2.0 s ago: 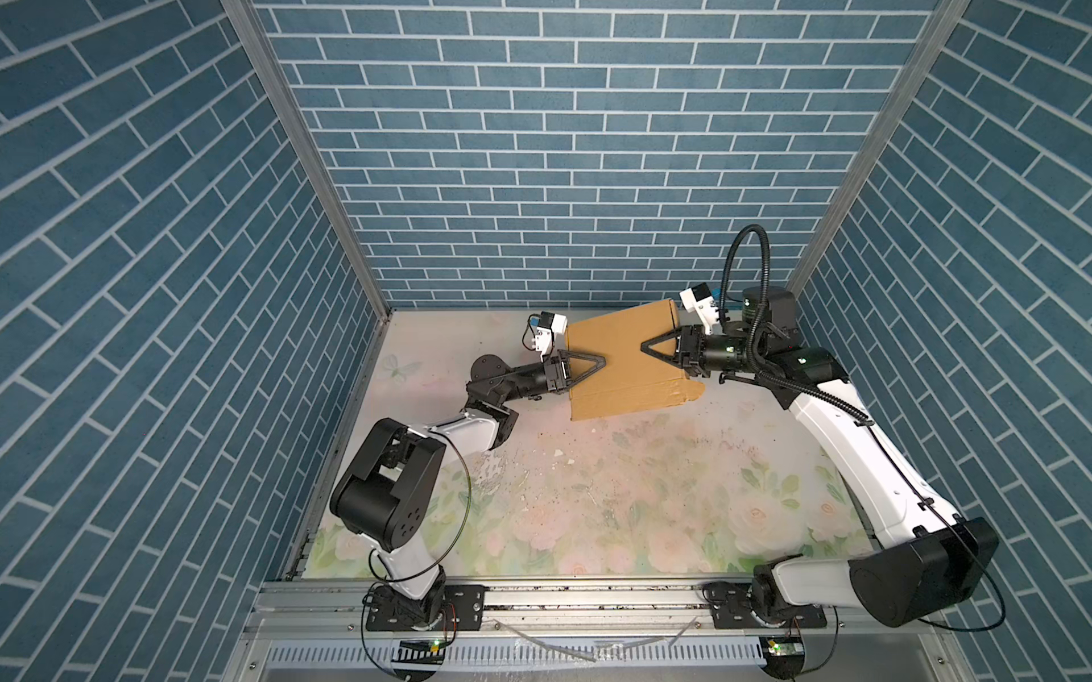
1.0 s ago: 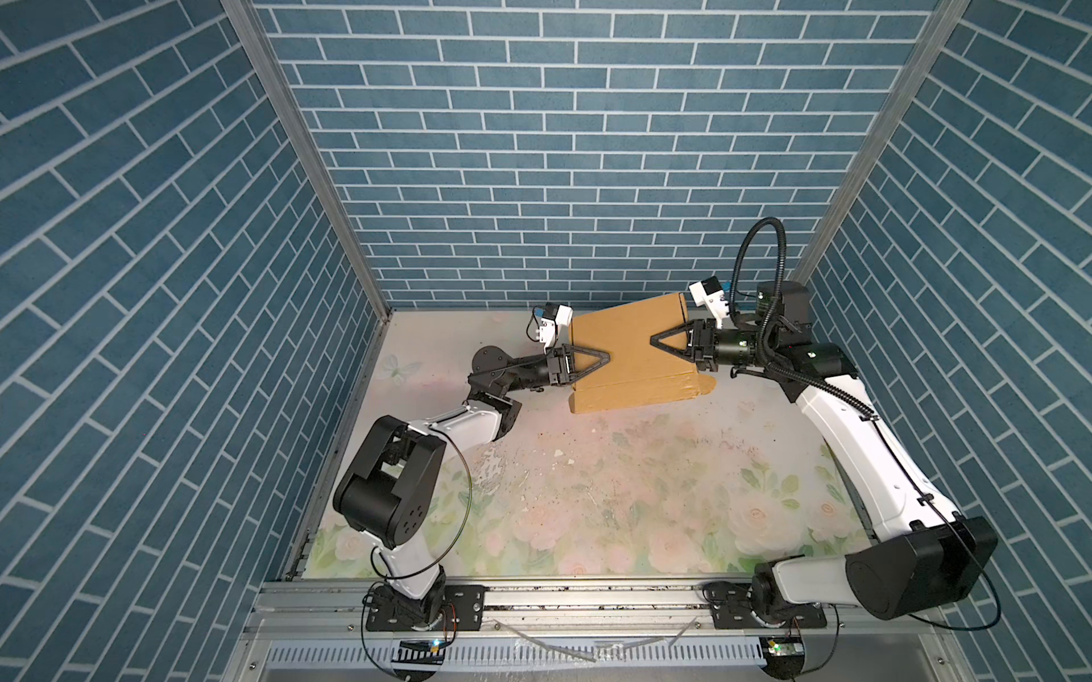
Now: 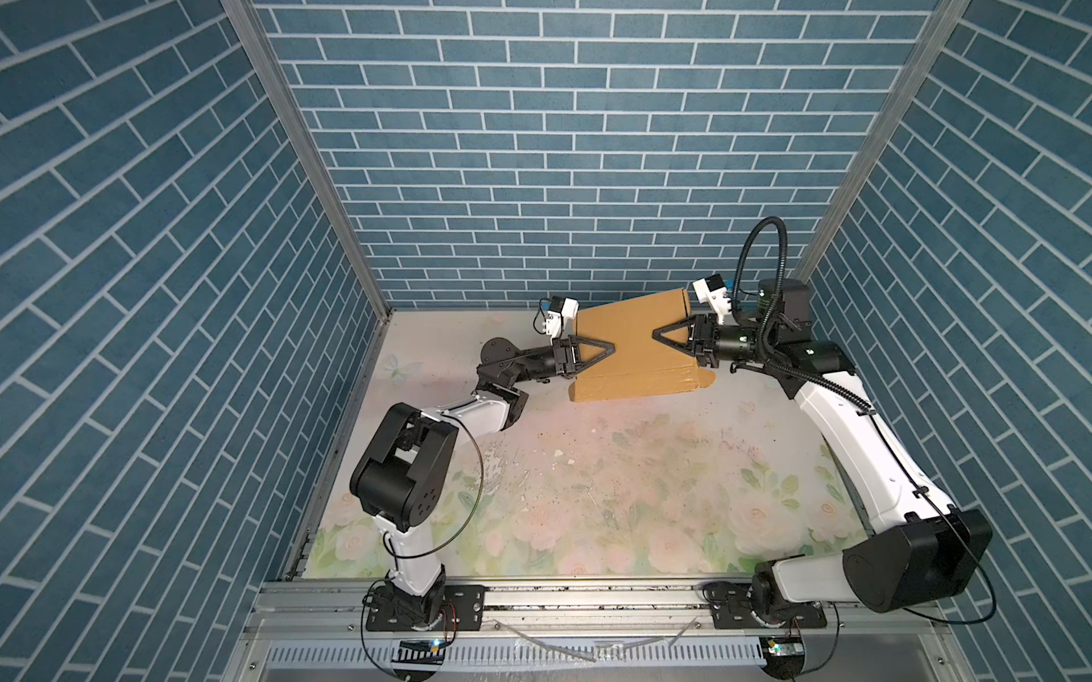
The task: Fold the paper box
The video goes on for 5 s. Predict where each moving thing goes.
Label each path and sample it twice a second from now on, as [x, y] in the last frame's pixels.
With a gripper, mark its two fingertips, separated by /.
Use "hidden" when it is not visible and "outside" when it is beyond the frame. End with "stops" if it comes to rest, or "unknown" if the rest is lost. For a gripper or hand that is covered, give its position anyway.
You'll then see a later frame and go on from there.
brown cardboard box: [640, 346] [640, 344] [640, 346] [628, 358] [613, 373] [603, 391] [597, 412] [592, 431] [590, 440] [589, 436] [591, 411]
robot's left gripper: [617, 353]/[615, 349] [619, 353]/[617, 347] [619, 354]/[616, 347] [604, 355]/[602, 345] [592, 385]/[590, 368] [581, 408]/[581, 386] [577, 435]/[577, 410] [572, 454]/[572, 428] [572, 463]/[571, 438] [570, 459]/[568, 434] [575, 435]/[571, 411]
robot's right gripper: [652, 335]/[656, 342] [652, 333]/[658, 342] [651, 331]/[663, 340] [667, 337]/[683, 348] [687, 326]/[706, 336] [678, 340]/[699, 345] [672, 361]/[693, 363] [666, 379]/[685, 378] [647, 400]/[661, 397] [648, 407]/[662, 404] [658, 399]/[679, 395]

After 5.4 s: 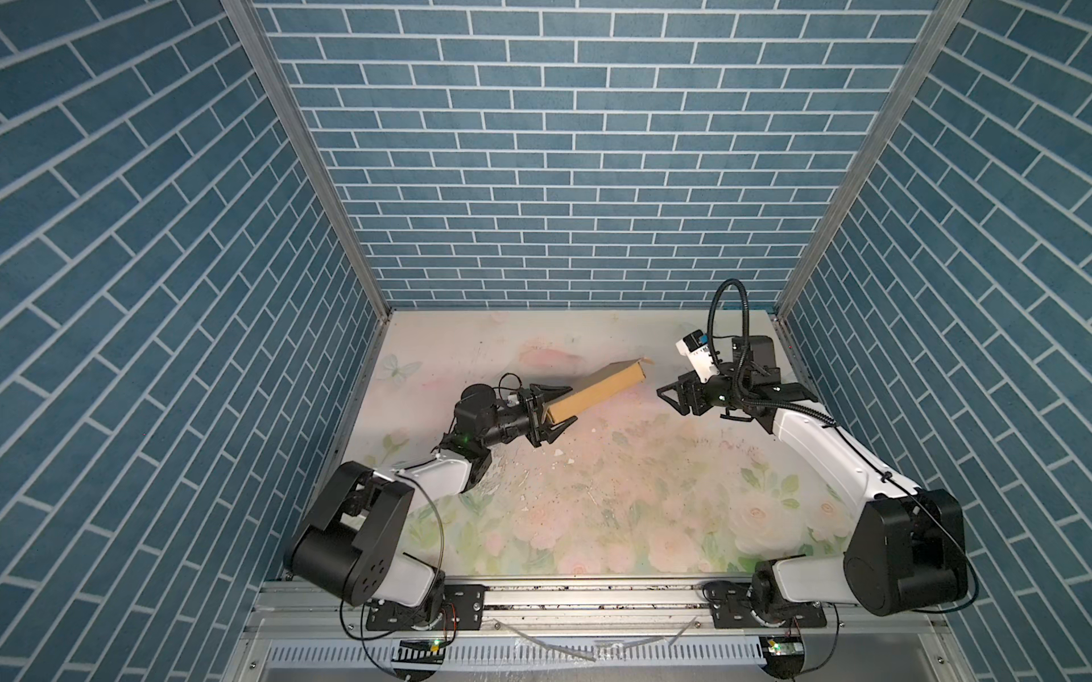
brown cardboard box: [594, 390] [598, 410] [602, 425] [604, 425] [608, 420] stops
robot's left gripper: [576, 416]/[571, 390] [573, 442]/[573, 413] [577, 448]/[580, 418] [578, 445]/[582, 415] [579, 443]/[583, 413] [586, 441]/[591, 411] stops
robot's right gripper: [658, 393]/[677, 381] [655, 418]/[663, 397] [657, 432]/[661, 408] [657, 438]/[656, 409] [651, 441]/[648, 412] [638, 438]/[633, 406] [633, 431]/[629, 404] [633, 431]/[631, 405] [637, 433]/[636, 409] stops

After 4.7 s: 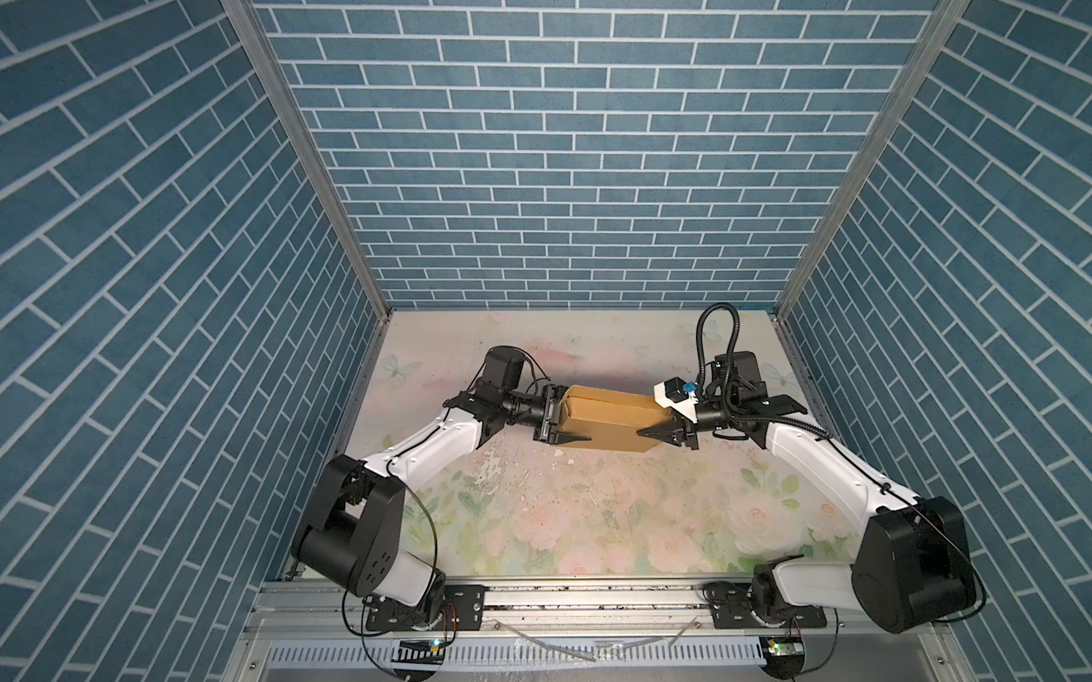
brown cardboard box: [614, 418] [614, 416] [614, 413] [623, 411] [619, 419] [604, 442] [593, 443] stops
robot's left gripper: [590, 435]/[594, 405] [590, 432]/[594, 403] [590, 429]/[594, 398] [579, 417]/[584, 379] [518, 387]/[518, 356] [496, 377]/[503, 357] [512, 390]/[525, 381] [529, 404]/[545, 399] [533, 410]/[549, 406] [543, 414]/[553, 411] [542, 412]/[550, 410]
robot's right gripper: [639, 432]/[638, 414] [639, 430]/[639, 412] [639, 428]/[639, 411] [645, 428]/[646, 411] [645, 434]/[646, 417] [625, 452]/[626, 436] [610, 453]/[612, 438] stops

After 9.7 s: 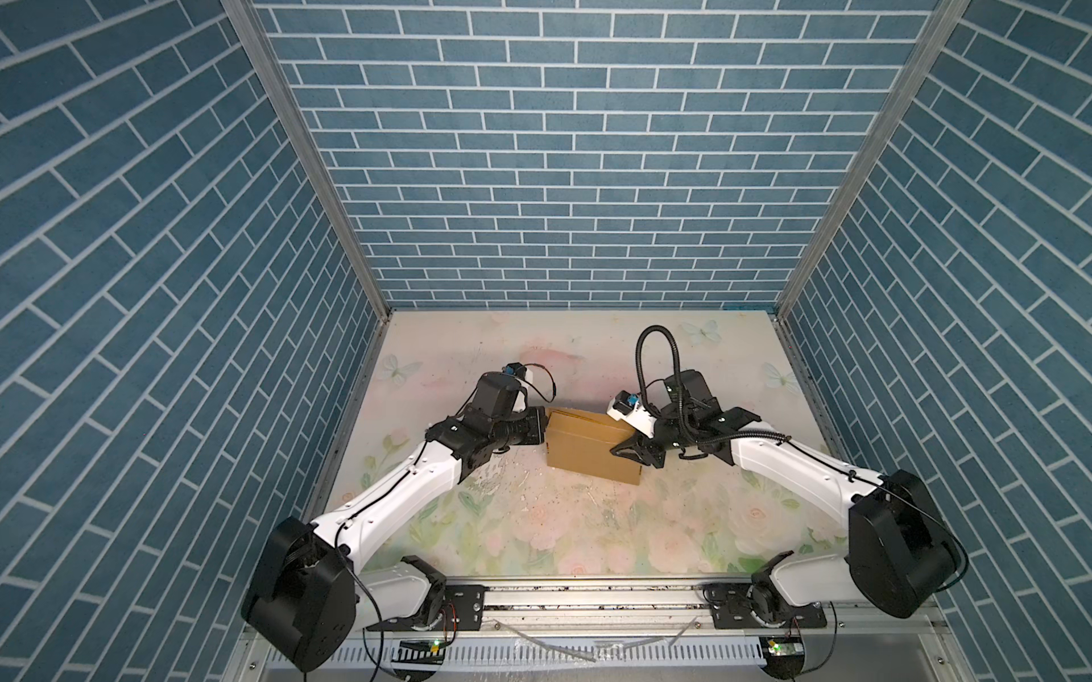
robot's right gripper: [612, 452]/[616, 438] [613, 452]/[618, 437] [616, 458]/[622, 438] [620, 459]/[627, 436] [627, 458]/[636, 433] [638, 449]/[651, 424] [650, 428]/[666, 412] [653, 410]/[668, 404] [644, 420]/[657, 417] [634, 428]/[646, 425] [634, 428]/[646, 426]

